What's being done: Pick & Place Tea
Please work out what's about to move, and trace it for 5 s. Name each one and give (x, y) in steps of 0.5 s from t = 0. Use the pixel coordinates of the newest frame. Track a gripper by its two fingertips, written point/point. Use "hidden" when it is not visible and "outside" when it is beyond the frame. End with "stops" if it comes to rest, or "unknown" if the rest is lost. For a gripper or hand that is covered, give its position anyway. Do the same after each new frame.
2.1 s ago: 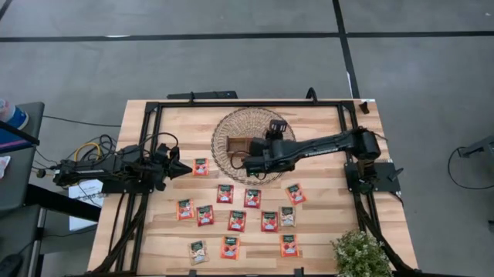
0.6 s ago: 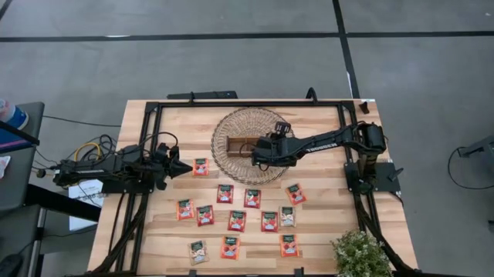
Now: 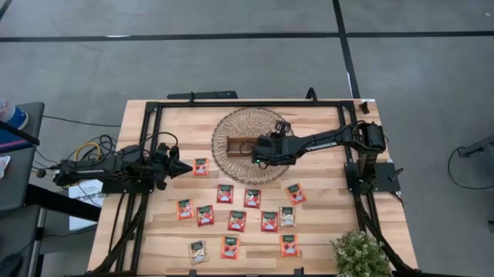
robot's right gripper: (273, 135)/(273, 135) (276, 136)/(276, 136) (275, 136)/(276, 135) (275, 136)/(276, 134) (275, 136)/(276, 134) (276, 136)/(276, 133) (276, 135)/(277, 133) (278, 134)/(278, 132) (278, 135)/(278, 133) (282, 159)/(282, 157) (288, 206)/(287, 203)

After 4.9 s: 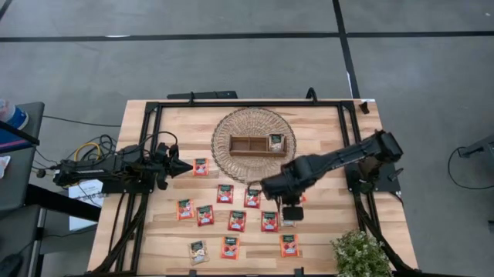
robot's right gripper: (286, 201)/(286, 199) (295, 214)/(294, 203) (289, 217)/(288, 202) (288, 217)/(286, 203) (285, 215)/(284, 201) (285, 213)/(285, 200) (285, 206)/(285, 205) (282, 203)/(282, 203) (285, 189)/(285, 189) (277, 174)/(277, 174) (274, 148)/(274, 148)

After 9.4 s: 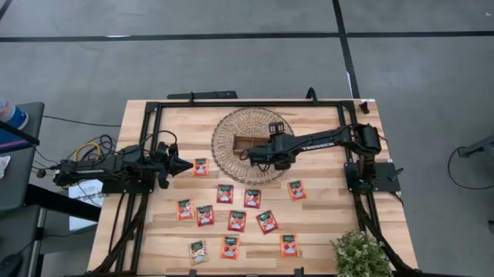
robot's left gripper: (193, 166)/(193, 166) (193, 166)/(193, 166) (193, 166)/(193, 166) (193, 166)/(193, 166) (193, 166)/(193, 166) (193, 167)/(193, 167) (193, 167)/(193, 167) (193, 167)/(193, 167) (187, 165)/(187, 165) (194, 168)/(194, 168) (193, 212)/(193, 212)
robot's right gripper: (279, 143)/(278, 137) (279, 148)/(279, 146) (277, 148)/(277, 148) (275, 146)/(275, 146) (277, 147)/(277, 147) (276, 148)/(276, 148) (276, 143)/(276, 143) (284, 168)/(284, 168) (305, 170)/(305, 170) (310, 164)/(310, 164) (315, 160)/(315, 160)

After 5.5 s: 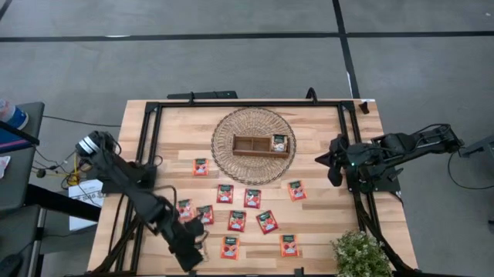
robot's left gripper: (190, 263)/(190, 263) (191, 261)/(191, 261) (196, 254)/(196, 254) (197, 253)/(197, 253) (200, 250)/(200, 252) (195, 249)/(197, 260) (192, 244)/(195, 256) (194, 241)/(197, 253) (194, 241)/(196, 252) (194, 241)/(196, 250) (195, 242)/(195, 242)
robot's right gripper: (315, 160)/(315, 160) (315, 162)/(315, 162) (318, 163)/(318, 163) (313, 175)/(313, 175) (310, 178)/(310, 178) (310, 178)/(310, 178) (310, 176)/(310, 176) stops

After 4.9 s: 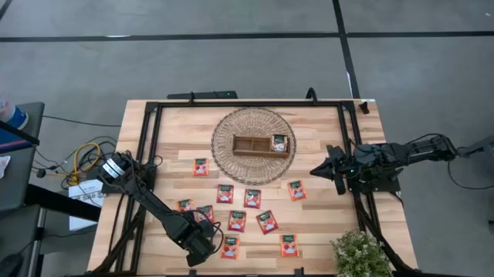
robot's left gripper: (195, 243)/(195, 243) (200, 244)/(200, 244) (196, 240)/(196, 240) (218, 199)/(218, 199) (246, 166)/(246, 166) (253, 153)/(253, 153) (254, 149)/(254, 149) (254, 147)/(254, 147) stops
robot's right gripper: (309, 173)/(309, 173) (309, 173)/(309, 173) (309, 174)/(309, 174) (305, 176)/(305, 176) (294, 169)/(293, 166) (279, 160)/(278, 151) (265, 154)/(265, 144) (263, 152)/(263, 144) (261, 150)/(262, 145) stops

